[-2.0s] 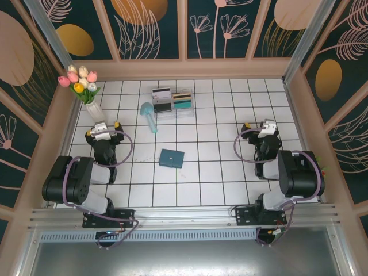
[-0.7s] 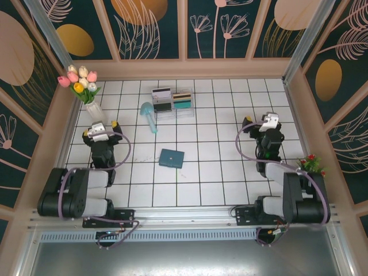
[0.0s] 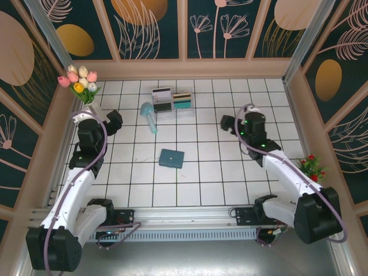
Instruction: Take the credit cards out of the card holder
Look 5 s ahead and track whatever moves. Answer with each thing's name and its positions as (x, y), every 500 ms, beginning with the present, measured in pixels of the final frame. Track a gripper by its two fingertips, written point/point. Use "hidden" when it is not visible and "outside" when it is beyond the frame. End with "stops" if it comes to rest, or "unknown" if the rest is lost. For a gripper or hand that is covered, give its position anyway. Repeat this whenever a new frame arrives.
teal card holder: (171, 159) (171, 159) (171, 159) (183, 160) (194, 162) (192, 160) stops
robot's left gripper: (96, 123)/(113, 113) (97, 130)/(115, 119) (94, 132)/(112, 122) (99, 134)/(117, 124) (131, 139)/(145, 134) (158, 144)/(168, 142) (173, 149)/(178, 148) (179, 155)/(184, 154) (182, 159)/(186, 158) (178, 160)/(182, 159) (182, 161)/(186, 159)
robot's right gripper: (226, 118)/(245, 123) (163, 140)/(177, 139) (148, 161)/(160, 159) (168, 171)/(179, 166) (199, 158)/(210, 162) (200, 158)/(206, 162) (192, 149)/(199, 152) (189, 147)/(195, 148) (190, 142)/(197, 144) (194, 152)/(200, 154) (196, 160)/(202, 163)

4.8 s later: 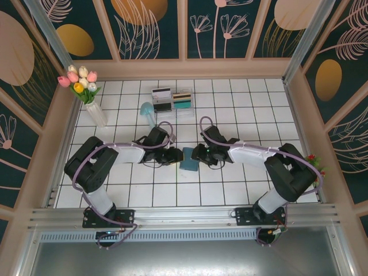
robot's left gripper: (179, 161)/(184, 160) (185, 160)/(187, 160) (187, 159)/(187, 159) (187, 159)/(187, 159) (186, 159)/(187, 159) (181, 157)/(186, 156) (168, 152)/(177, 150) (151, 154)/(165, 149) (149, 155)/(167, 148) (154, 151)/(172, 146) (163, 151)/(175, 147)
robot's right gripper: (194, 157)/(200, 159) (196, 159)/(202, 162) (190, 149)/(197, 151) (192, 155)/(199, 157) (195, 157)/(201, 158) (204, 156)/(211, 158) (188, 152)/(199, 153) (194, 151)/(202, 152) (201, 156)/(204, 156) (198, 147)/(199, 147) (191, 145)/(192, 145)

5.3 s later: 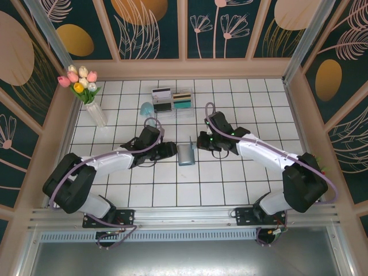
teal card holder: (187, 154) (193, 152) (195, 152) (198, 153) (202, 154) (199, 151) (198, 151) (196, 150) (195, 150) (195, 151) (195, 153)
robot's left gripper: (167, 153)/(176, 150) (177, 151)/(185, 149) (178, 150)/(184, 148) (182, 151)/(187, 149) (184, 150)/(192, 147) (187, 151)/(197, 149) (185, 153)/(196, 151) (187, 152)/(195, 150) (187, 152)/(193, 151) (189, 152)/(191, 151) (185, 154)/(186, 154)
robot's right gripper: (199, 144)/(199, 144) (213, 148)/(214, 148) (214, 152)/(215, 152) (215, 154)/(216, 154) (214, 154)/(215, 154) (209, 146)/(209, 146) (206, 144)/(206, 144) (206, 143)/(206, 144) (207, 144)/(212, 146) (209, 140)/(219, 143) (200, 152)/(205, 154)

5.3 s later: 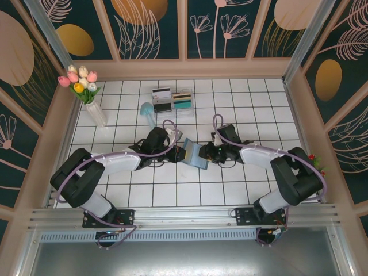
teal card holder: (194, 154) (198, 156) (198, 156) (198, 156) (197, 156) (196, 156) (193, 156) (188, 154) (183, 151) (185, 153) (186, 154)
robot's left gripper: (186, 154)/(186, 154) (185, 151)/(191, 152) (185, 149)/(195, 149) (187, 152)/(196, 152) (187, 151)/(192, 152) (182, 152)/(186, 152) (183, 153)/(183, 153) (177, 151)/(177, 151) (174, 150)/(174, 150) (175, 150)/(175, 150) (173, 153)/(173, 153)
robot's right gripper: (199, 155)/(204, 157) (198, 155)/(203, 157) (198, 154)/(204, 157) (196, 154)/(204, 157) (196, 154)/(204, 156) (206, 148)/(211, 150) (199, 156)/(203, 157) (198, 151)/(202, 153) (193, 149)/(198, 151) (188, 148)/(192, 149) (192, 151)/(198, 152)

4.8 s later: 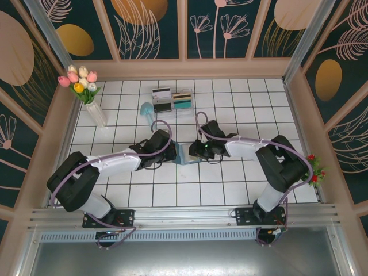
robot's left gripper: (174, 152)/(174, 152) (171, 154)/(171, 154) (170, 154)/(171, 154) (172, 154)/(172, 154) (172, 154)/(172, 154) (164, 151)/(169, 150) (167, 148)/(174, 147) (170, 155)/(172, 154) (163, 156)/(167, 156) (170, 150)/(171, 150) (174, 156)/(174, 156)
robot's right gripper: (190, 153)/(195, 155) (191, 151)/(197, 153) (185, 151)/(189, 153) (181, 149)/(183, 151) (180, 152)/(183, 154) (181, 152)/(184, 154) (181, 152)/(184, 155) (180, 151)/(184, 153) (175, 150)/(176, 151) (175, 153)/(176, 153) (179, 146)/(181, 147)

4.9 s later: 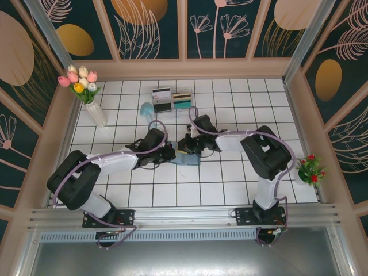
robot's right gripper: (177, 149)/(178, 150) (191, 149)/(197, 152) (192, 149)/(198, 152) (195, 149)/(201, 152) (186, 149)/(191, 151) (177, 150)/(181, 153) (176, 149)/(182, 154) (179, 152)/(181, 153) (187, 148)/(192, 151) (195, 155)/(202, 158) (196, 152)/(202, 155)

